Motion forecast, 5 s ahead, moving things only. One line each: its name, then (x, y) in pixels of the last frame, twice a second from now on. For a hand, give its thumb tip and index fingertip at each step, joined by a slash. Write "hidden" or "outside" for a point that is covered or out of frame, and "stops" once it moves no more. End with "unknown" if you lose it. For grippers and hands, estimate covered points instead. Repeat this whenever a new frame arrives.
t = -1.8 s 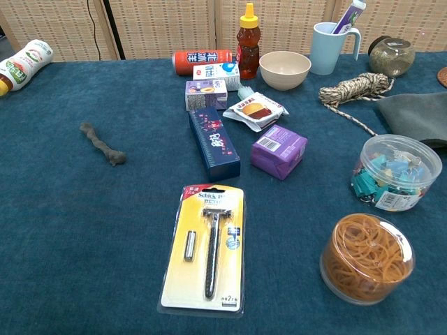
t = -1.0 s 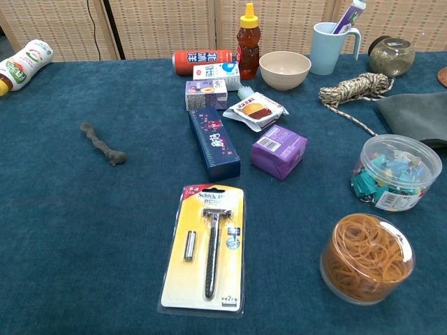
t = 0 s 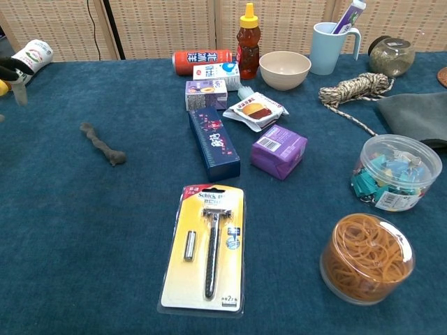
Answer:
dark gray clay strip: (103, 145) (103, 145) (103, 145) (103, 146) (101, 146) (100, 145) (100, 140) (91, 124) (88, 97) (107, 69) (138, 44)
left robot hand: (2, 118)/(22, 104) (48, 128)/(66, 115) (78, 134)/(94, 122) (86, 139)/(100, 129) (87, 140)/(99, 131) (88, 138)/(98, 131) (87, 131)/(95, 126) (78, 112)/(86, 109) (74, 83)/(84, 81) (93, 53)/(102, 51) (123, 25)/(132, 23)

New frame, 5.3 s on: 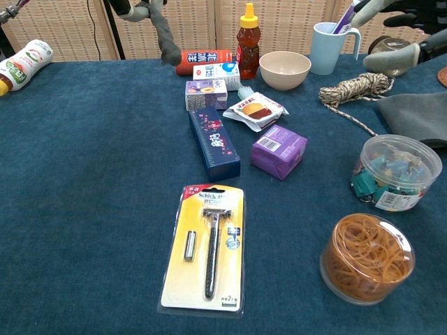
dark gray clay strip: (163, 33) (201, 33) (226, 38) (243, 35) (250, 43) (258, 50) (268, 53) (275, 54) (279, 50) (280, 50) (283, 51)
left robot hand: (148, 12)/(156, 10) (186, 10)/(194, 6) (212, 13)/(219, 6) (232, 6)/(239, 2) (240, 12)/(248, 7) (251, 15)/(259, 11) (263, 17)/(272, 13) (273, 20)/(281, 16) (275, 15)/(283, 12) stops
right robot hand: (365, 63)/(353, 24) (344, 74)/(339, 47) (323, 82)/(320, 69) (305, 92)/(301, 81) (296, 91)/(292, 78) (290, 94)/(286, 82) (282, 95)/(278, 84) (280, 92)/(278, 82) (276, 89)/(281, 77) stops

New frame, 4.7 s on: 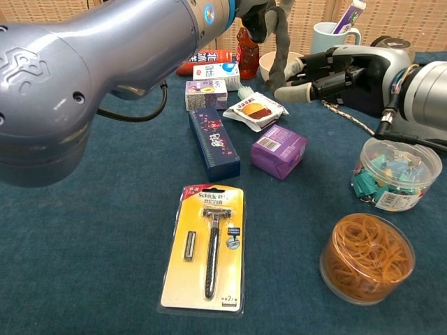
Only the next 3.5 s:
dark gray clay strip: (280, 52) (284, 50) (288, 52) (284, 49) (279, 49) (273, 50) (272, 56) (280, 91)
left robot hand: (275, 15)/(284, 13) (275, 17)/(284, 14) (277, 19)/(285, 15) (275, 11)/(284, 8) (269, 5)/(278, 3) (256, 0)/(266, 0) (237, 0)/(247, 0) outside
right robot hand: (276, 94)/(282, 77) (277, 89)/(285, 75) (283, 87)/(288, 76) (283, 91)/(289, 79) (284, 97)/(289, 85) (286, 107)/(288, 95) (291, 117)/(291, 104) (302, 119)/(302, 108)

